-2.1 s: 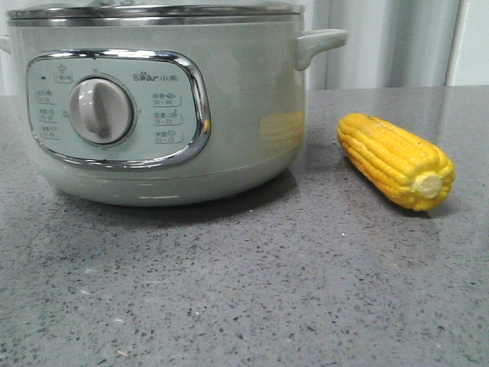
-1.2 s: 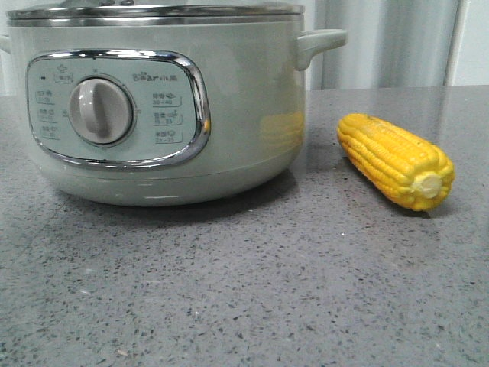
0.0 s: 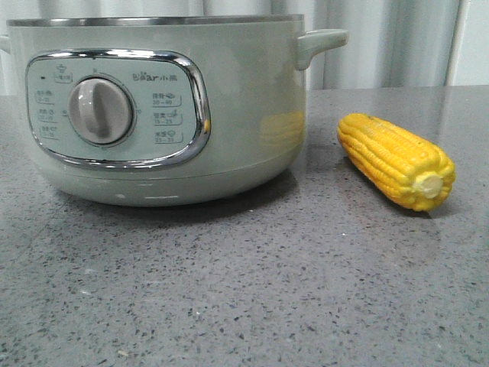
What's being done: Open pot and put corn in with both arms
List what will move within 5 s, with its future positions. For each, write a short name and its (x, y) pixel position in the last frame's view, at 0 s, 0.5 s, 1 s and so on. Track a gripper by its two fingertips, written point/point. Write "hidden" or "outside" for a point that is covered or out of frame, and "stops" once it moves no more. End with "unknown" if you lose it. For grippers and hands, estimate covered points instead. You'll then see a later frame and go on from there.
glass pot lid: hidden hidden hidden hidden (7, 176) (10, 176) (14, 177) stops
right gripper: outside outside outside outside outside outside outside outside (452, 46)/(487, 50) (367, 154)/(440, 157) (377, 162)/(432, 155)

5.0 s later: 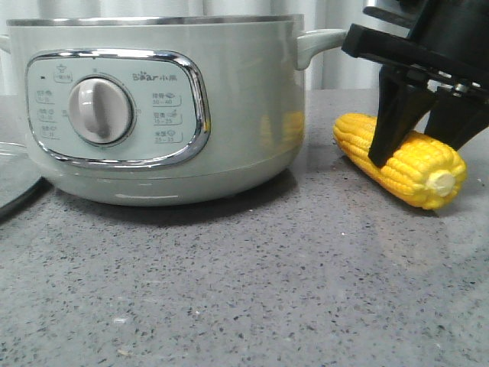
yellow corn cob: (400, 160) (437, 96) hidden hidden (245, 5) hidden hidden hidden hidden hidden hidden
right gripper: (377, 162)/(432, 155) (429, 102)/(475, 96) outside outside outside outside outside outside outside outside outside

